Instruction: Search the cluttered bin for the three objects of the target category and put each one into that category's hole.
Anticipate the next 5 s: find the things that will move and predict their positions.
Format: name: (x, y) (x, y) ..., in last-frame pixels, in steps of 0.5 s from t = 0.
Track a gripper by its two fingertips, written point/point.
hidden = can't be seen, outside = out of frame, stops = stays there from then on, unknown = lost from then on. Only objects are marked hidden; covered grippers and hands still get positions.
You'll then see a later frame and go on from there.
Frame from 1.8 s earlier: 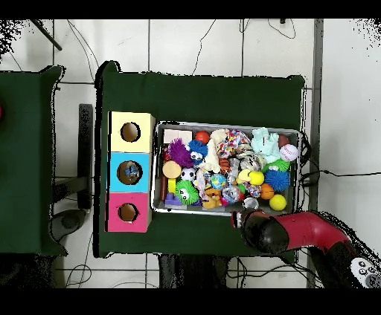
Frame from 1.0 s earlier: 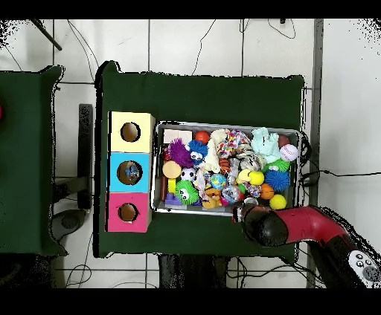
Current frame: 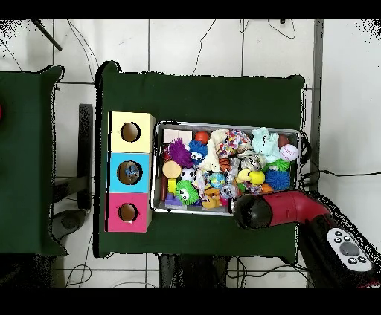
crushed clear plastic bottle: (229, 191) (228, 189) (227, 187) (227, 186) (224, 184) (221, 183) (218, 182) stops
globe ball: (217, 180) (215, 178) (214, 177) (213, 176) (211, 174) (209, 171) (209, 171) stops
robot gripper: (231, 196)/(243, 196) (232, 194)/(244, 194) (233, 192)/(245, 192) (232, 191)/(243, 191) (227, 188)/(239, 188) (222, 186)/(234, 186) (217, 184)/(229, 184) (214, 180)/(226, 179) (214, 179)/(226, 178) (213, 179)/(225, 177) (214, 176)/(226, 174)

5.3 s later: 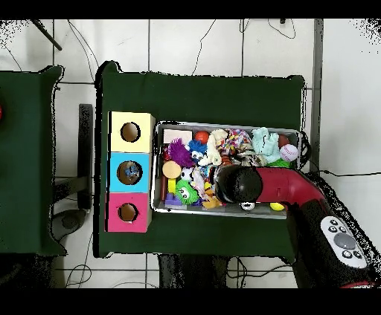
robot gripper: (214, 174)/(226, 170) (217, 167)/(229, 162) (217, 166)/(228, 160) (213, 165)/(225, 159) (212, 168)/(223, 161) (214, 173)/(226, 166) (224, 177)/(235, 169) (225, 181)/(236, 173) (220, 188)/(230, 179) (217, 191)/(227, 183) (216, 192)/(227, 184)

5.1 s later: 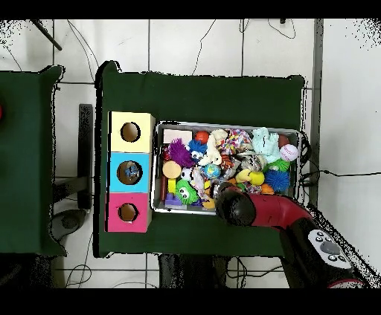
robot gripper: (216, 192)/(227, 184) (216, 192)/(227, 184) (216, 192)/(227, 184) (216, 192)/(227, 184) (217, 191)/(226, 184) (219, 191)/(228, 185) (220, 190)/(229, 184) (216, 190)/(224, 184) (208, 192)/(216, 186) (214, 196)/(223, 189) (225, 198)/(236, 191)

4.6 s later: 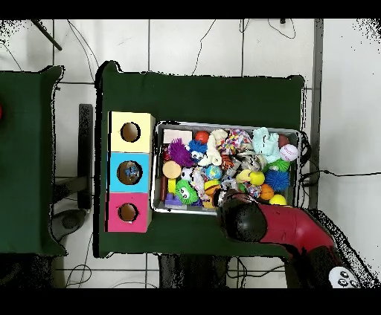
robot gripper: (217, 197)/(226, 191) (229, 198)/(240, 191) (233, 196)/(244, 190) (231, 195)/(242, 188) (227, 193)/(239, 186) (226, 191)/(237, 184) (227, 191)/(238, 185) (227, 191)/(239, 185) (228, 191)/(238, 185) (228, 191)/(238, 185) (231, 188)/(239, 183)

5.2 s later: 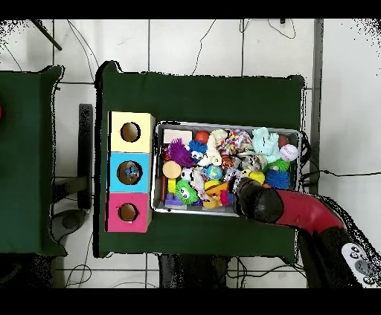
crushed clear plastic bottle: (235, 185) (238, 185) (236, 186) (232, 186) (230, 185) (230, 185) (229, 184) stops
robot gripper: (233, 186)/(241, 181) (236, 177)/(243, 171) (232, 177)/(241, 170) (228, 180)/(238, 172) (226, 184)/(236, 176) (228, 186)/(238, 178) (230, 187)/(241, 178) (230, 187)/(241, 178) (230, 187)/(240, 179) (229, 188)/(240, 180) (226, 190)/(237, 181)

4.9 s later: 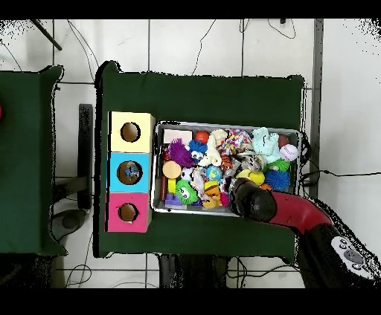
crushed clear plastic bottle: (228, 185) (224, 187) (224, 190) (225, 193) (226, 194) (226, 194) (226, 194) (230, 197) (230, 207) (224, 211) (219, 212)
robot gripper: (229, 189)/(239, 181) (221, 191)/(232, 183) (219, 193)/(230, 185) (219, 195)/(230, 187) (219, 197)/(230, 189) (220, 197)/(230, 189) (221, 197)/(230, 190) (225, 200)/(234, 194) (224, 211)/(233, 204) (218, 215)/(227, 208) (213, 216)/(222, 209)

